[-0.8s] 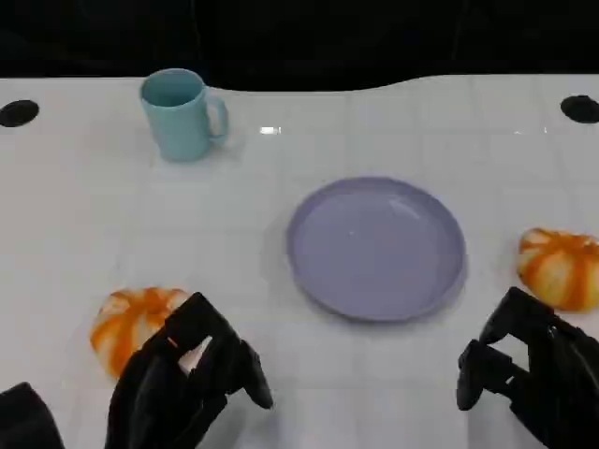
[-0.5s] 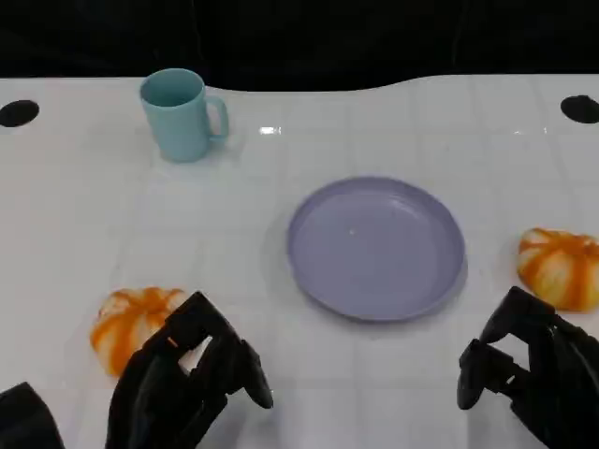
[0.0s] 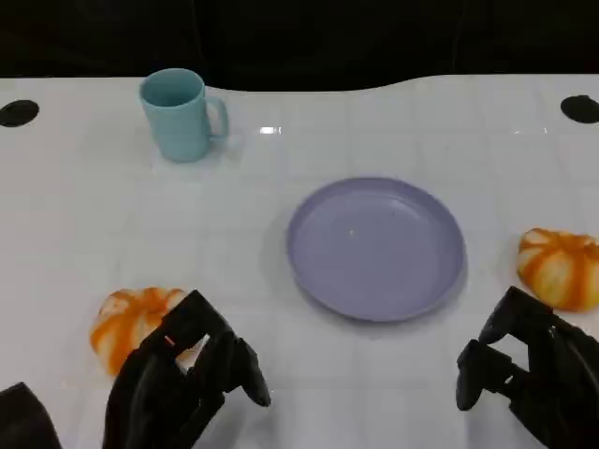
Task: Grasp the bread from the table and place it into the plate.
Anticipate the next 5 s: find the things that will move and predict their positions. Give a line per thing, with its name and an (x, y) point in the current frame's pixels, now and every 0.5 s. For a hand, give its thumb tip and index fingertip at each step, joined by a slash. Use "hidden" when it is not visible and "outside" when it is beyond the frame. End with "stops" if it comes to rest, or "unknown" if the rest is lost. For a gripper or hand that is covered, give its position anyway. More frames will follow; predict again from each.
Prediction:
orange-striped bread roll: (148, 332) (148, 332) (148, 332) (148, 332) (148, 332) (150, 330) (156, 322) (166, 307) (176, 292) (217, 228) (285, 199)
left robot hand: (266, 403)/(233, 343) (259, 365)/(260, 304) (219, 371)/(239, 287) (179, 376)/(218, 269) (153, 383)/(202, 270) (145, 374)/(191, 283) (148, 358)/(192, 293) (174, 335)/(196, 276) (200, 312)/(199, 260) (238, 251)/(239, 195) (301, 223)/(309, 169)

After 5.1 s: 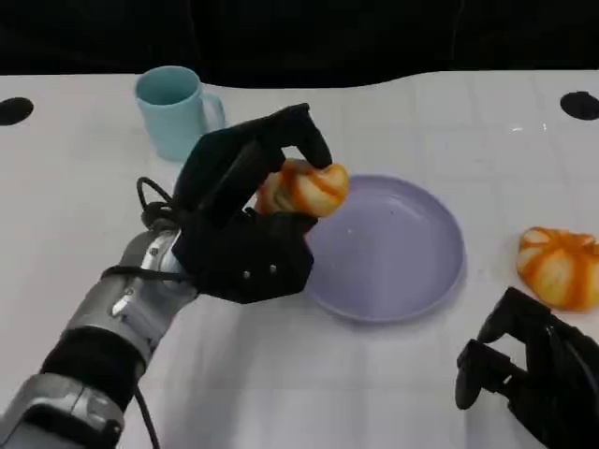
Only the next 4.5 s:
orange-striped bread roll: (299, 195) (356, 204) (376, 220) (371, 236) (361, 252) (357, 258) stops
left robot hand: (314, 220)/(325, 166) (365, 232)/(384, 179) (381, 246)/(409, 193) (379, 250)/(406, 183) (371, 252)/(397, 166) (358, 258)/(376, 176) (340, 267)/(347, 205) (314, 322)/(304, 267) (296, 387)/(265, 333) (284, 411)/(251, 346)

